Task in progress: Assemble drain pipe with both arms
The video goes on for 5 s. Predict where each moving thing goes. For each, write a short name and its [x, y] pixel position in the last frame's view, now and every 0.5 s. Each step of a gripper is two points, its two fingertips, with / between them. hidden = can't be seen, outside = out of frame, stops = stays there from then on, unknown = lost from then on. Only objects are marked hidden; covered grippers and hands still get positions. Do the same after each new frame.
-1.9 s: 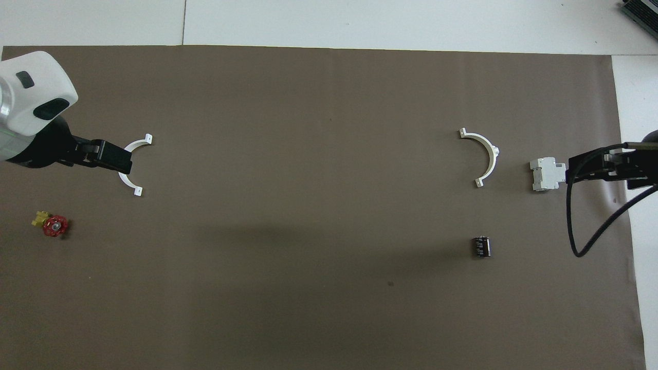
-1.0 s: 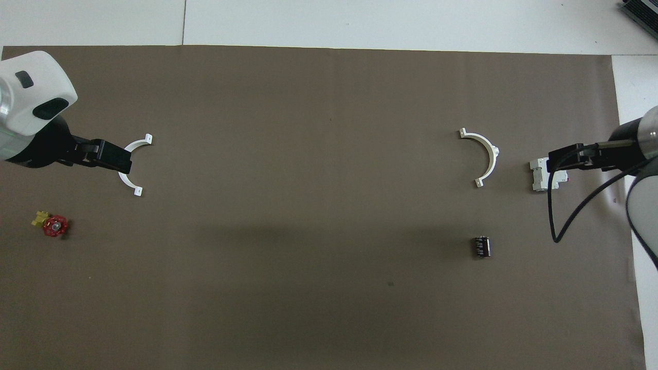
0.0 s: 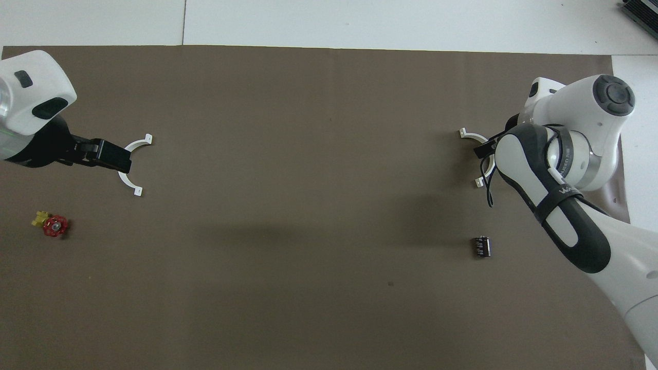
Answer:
white half-ring pipe clamp: [480, 157] [479, 154] [478, 151] [423, 155] [344, 178] [320, 189] stops
robot's left gripper: [121, 164]/[67, 157] [121, 163]/[67, 157] [121, 163]/[68, 157] [121, 163]/[67, 156] [121, 163]/[67, 156] [122, 164]/[68, 157] [122, 163]/[68, 157] [122, 163]/[69, 157] [122, 163]/[69, 157] [122, 162]/[69, 156] [117, 149]/[66, 145]
robot's right gripper: [507, 134]/[479, 150] [504, 141]/[482, 153] [493, 142]/[486, 144] [440, 152]/[432, 154] [358, 176]/[350, 177] [337, 185]/[329, 187] [339, 188]/[331, 189] [338, 187]/[330, 189] [339, 187]/[329, 189] [354, 178]/[318, 185] [452, 144]/[407, 142]

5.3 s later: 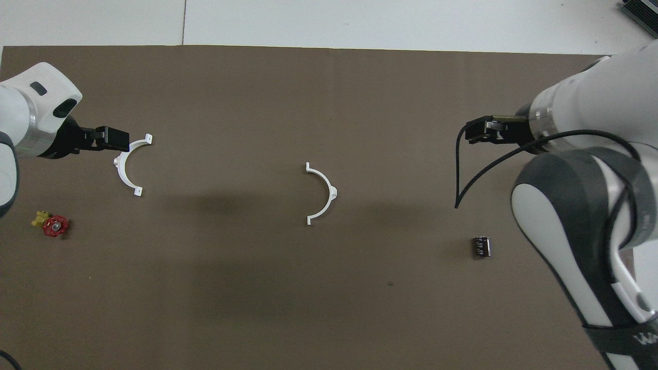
white half-ring pipe clamp: [133, 164] [133, 164] [133, 164] [133, 164] [133, 164] [133, 164] [133, 164] [133, 164] [136, 164] [146, 161] [177, 151]
robot's left gripper: [121, 144]/[74, 147] [111, 156]/[71, 167] [129, 159]/[94, 175] [134, 163]/[101, 179] [139, 167]/[106, 184] [140, 169]/[107, 186] [138, 168]/[104, 184] [137, 166]/[106, 181] [136, 167]/[116, 177] [129, 171]/[127, 172] [165, 157]/[163, 158]
robot's right gripper: [527, 144]/[478, 139] [625, 174]/[570, 170] [652, 185]/[596, 181] outside/[614, 174] outside/[600, 172] [655, 169]/[596, 167] [654, 167]/[595, 167] [654, 166]/[595, 166] [657, 162]/[597, 163] stops

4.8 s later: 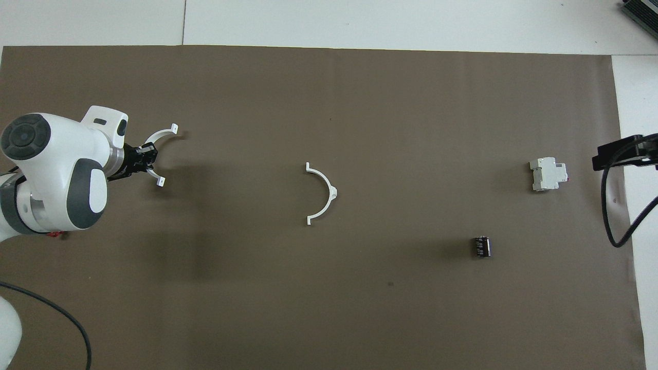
white half-ring pipe clamp: [157, 154] [213, 152] [267, 174] [280, 192] [285, 193] [289, 193] stops
robot's left gripper: [146, 163]/[144, 164] [211, 164]/[208, 165] [268, 187]/[266, 189] [277, 204]/[275, 206] [279, 196]/[277, 198] [287, 203]/[285, 205] stops

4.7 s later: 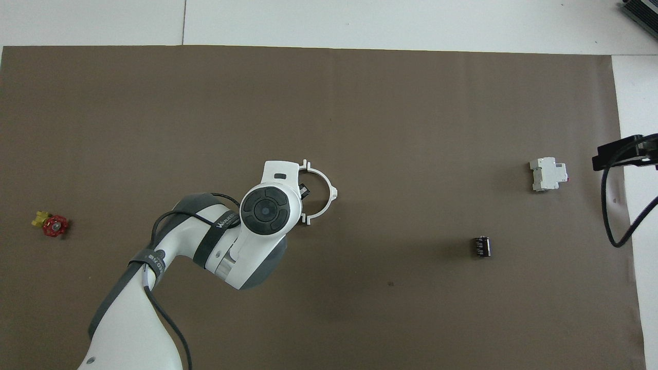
robot's left gripper: [288, 201]/[286, 203] [288, 202]/[286, 204] [294, 196]/[279, 209] [299, 191]/[272, 214] [286, 179]/[256, 202] [194, 156]/[150, 173] [118, 154]/[68, 163] [86, 160]/[37, 165] [91, 163]/[42, 167] [95, 168]/[47, 171] [92, 168]/[45, 166]

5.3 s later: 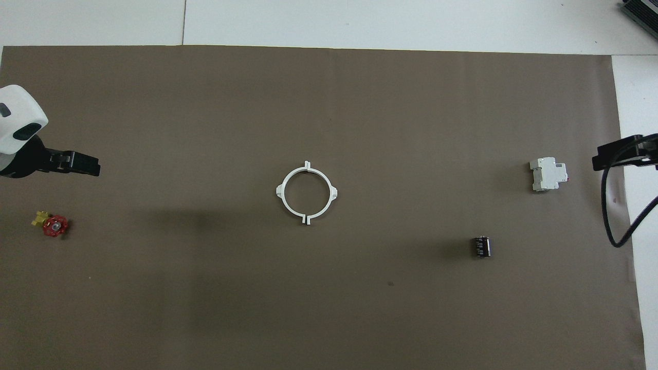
robot's left gripper: [91, 168]/[43, 165] [90, 167]/[42, 166] [90, 167]/[42, 166] [85, 163]/[35, 162] [46, 165]/outside [57, 162]/outside [69, 162]/[12, 156] [74, 160]/[18, 155] [85, 160]/[29, 155] [71, 150]/[14, 147] [62, 149]/[4, 147]

